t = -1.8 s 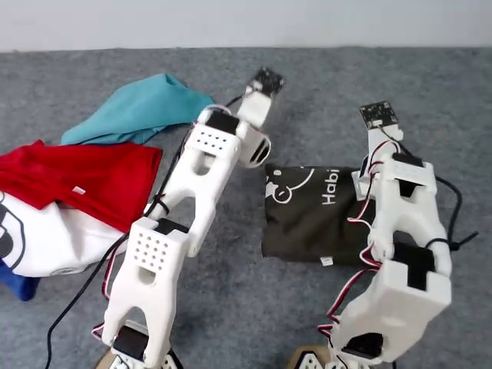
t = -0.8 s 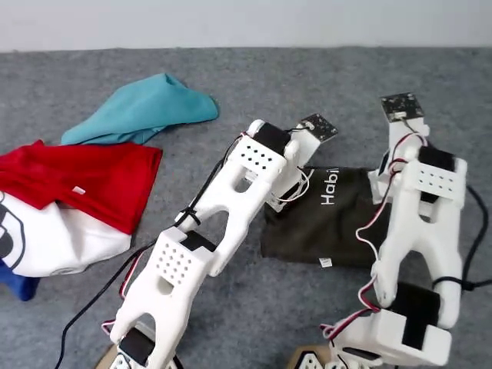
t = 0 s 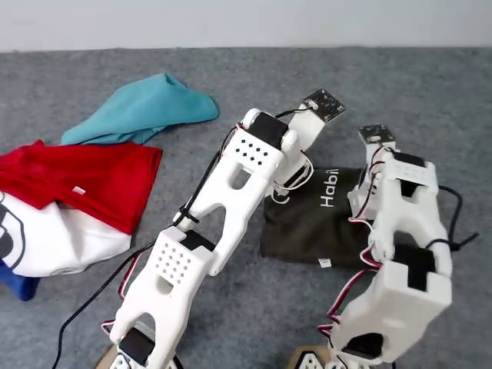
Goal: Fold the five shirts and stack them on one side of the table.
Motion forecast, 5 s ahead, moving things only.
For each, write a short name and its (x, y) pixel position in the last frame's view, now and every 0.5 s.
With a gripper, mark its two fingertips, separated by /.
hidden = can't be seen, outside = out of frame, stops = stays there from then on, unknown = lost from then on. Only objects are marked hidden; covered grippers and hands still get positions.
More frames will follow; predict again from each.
dark green printed shirt: (320, 217) (312, 216) (336, 195) (337, 194) (397, 198) (450, 234) (452, 239) (453, 243) stops
left gripper: (281, 195)/(274, 190) (281, 190)/(274, 184) (281, 190)/(274, 184) (281, 190)/(274, 184) (281, 190)/(274, 184) (281, 190)/(274, 184) (281, 190)/(274, 184) (281, 190)/(274, 184) (280, 189)/(272, 184) (276, 187)/(268, 182) (272, 185)/(264, 180)
right gripper: (364, 219)/(375, 216) (357, 217)/(363, 214) (384, 193)/(390, 193) (378, 194)/(384, 194) (446, 212)/(450, 217) (483, 277)/(486, 282) (463, 243)/(468, 250) (444, 209)/(450, 218) (424, 190)/(433, 198) (406, 191)/(416, 199) (387, 192)/(399, 199)

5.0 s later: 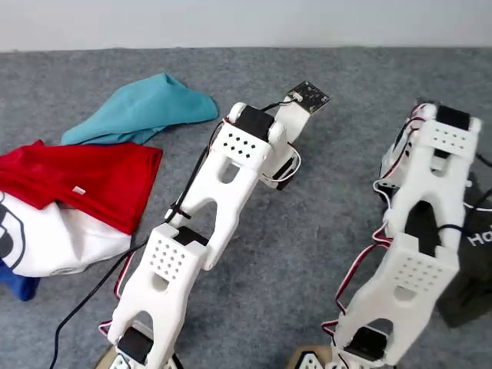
dark green printed shirt: (452, 247) (447, 244) (444, 236) (434, 220) (423, 204) stops
left gripper: (272, 185)/(264, 180) (272, 185)/(264, 180) (272, 185)/(264, 180) (272, 187)/(264, 182) (271, 189)/(264, 184) (271, 189)/(264, 184) (271, 189)/(264, 184) (271, 189)/(264, 184) (271, 189)/(264, 184) (264, 187)/(256, 182) (228, 175)/(218, 171)
right gripper: (387, 192)/(399, 199) (381, 205)/(394, 211) (386, 202)/(394, 206) (381, 184)/(388, 187) (371, 162)/(380, 163) (380, 164)/(393, 167) (431, 181)/(440, 190) (454, 207)/(462, 217) (466, 223)/(472, 233) (461, 222)/(468, 232) (435, 206)/(444, 214)

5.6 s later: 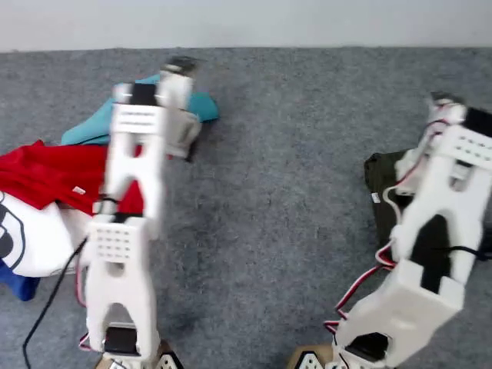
red shirt: (83, 179) (83, 179) (83, 179) (84, 179) (84, 179) (85, 178) (85, 178) (85, 178) (85, 178) (87, 179) (97, 183)
left gripper: (184, 161)/(172, 158) (141, 180)/(126, 179) (98, 199)/(80, 200) (118, 204)/(98, 199) (137, 210)/(116, 197) (156, 215)/(135, 196) (71, 206)/(48, 206) (21, 192)/(4, 202) (15, 169)/(3, 182) (21, 169)/(9, 185) (31, 184)/(26, 188)
right gripper: (404, 187)/(415, 193) (381, 215)/(392, 216) (358, 243)/(370, 240) (358, 244)/(369, 241) (357, 244)/(369, 241) (357, 245)/(368, 242) (357, 245)/(368, 242) (357, 245)/(368, 242) (359, 247)/(371, 244) (367, 254)/(379, 251) (356, 254)/(368, 250)

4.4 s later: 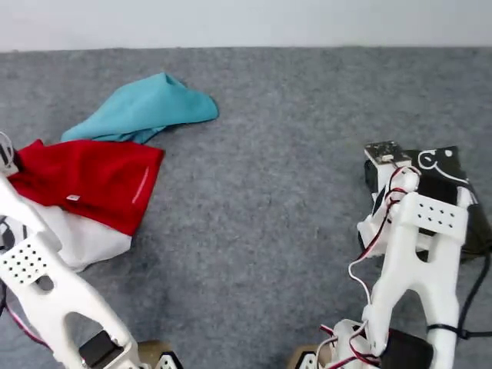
red shirt: (86, 178) (92, 181) (115, 192) (119, 195) (127, 196) (128, 201) (125, 208) (123, 214) (143, 231) (138, 238) (106, 232)
left gripper: (21, 166)/(8, 184) (21, 183)/(16, 187) (73, 191)/(67, 191) (84, 195)/(77, 195) (107, 201)/(100, 200) (104, 208)/(97, 206) (95, 214)/(87, 212) (85, 219)/(77, 218) (101, 238)/(94, 235) (95, 245)/(88, 243) (63, 239)/(56, 240)
right gripper: (370, 254)/(381, 251) (358, 254)/(370, 251) (347, 253)/(359, 249) stops

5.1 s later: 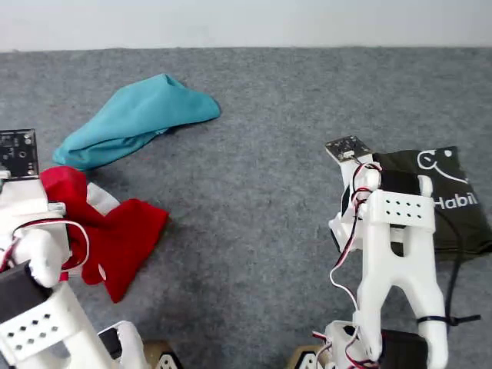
red shirt: (100, 231) (136, 233) (172, 236) stops
left gripper: (57, 238)/(49, 240) (92, 243)/(83, 241) (127, 248)/(118, 242) (118, 232)/(94, 229) (117, 234)/(89, 231) (140, 250)/(114, 238) (139, 267)/(118, 250) (137, 269)/(128, 261) (145, 271)/(136, 263) (132, 251)/(117, 242) (110, 238)/(91, 231)
right gripper: (345, 251)/(357, 248) (345, 251)/(357, 248) (345, 251)/(357, 248) (345, 251)/(357, 248) (345, 251)/(357, 248) (345, 251)/(357, 248) (344, 253)/(355, 249) (344, 254)/(355, 250) (344, 254)/(355, 250) (344, 254)/(355, 250) (323, 245)/(335, 240)

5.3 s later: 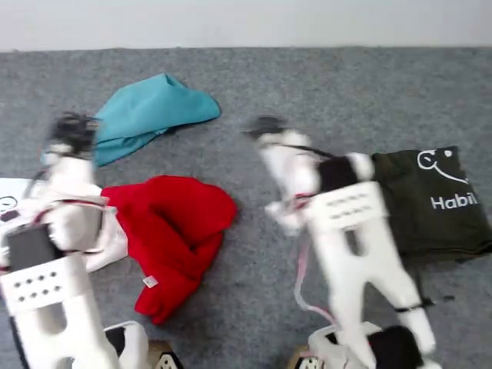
red shirt: (171, 237) (171, 237) (173, 242) (173, 246) (173, 245) (173, 245) (177, 247) (182, 251) (183, 251) (185, 248) (194, 238)
left gripper: (89, 235)/(71, 233) (58, 239)/(39, 242) (55, 240)/(36, 244) (58, 239)/(39, 242) (62, 237)/(44, 240) (66, 236)/(48, 238) (99, 249)/(80, 248) (141, 268)/(125, 264) (139, 269)/(129, 266) (141, 272)/(135, 270) (156, 281)/(150, 278)
right gripper: (292, 232)/(304, 225) (179, 250)/(192, 235) (162, 258)/(175, 242) (172, 256)/(181, 244) (176, 250)/(181, 244) (177, 249)/(181, 244) (184, 250)/(189, 246) (196, 253)/(201, 248) (197, 254)/(202, 249) (204, 247)/(209, 243) (228, 219)/(234, 215)

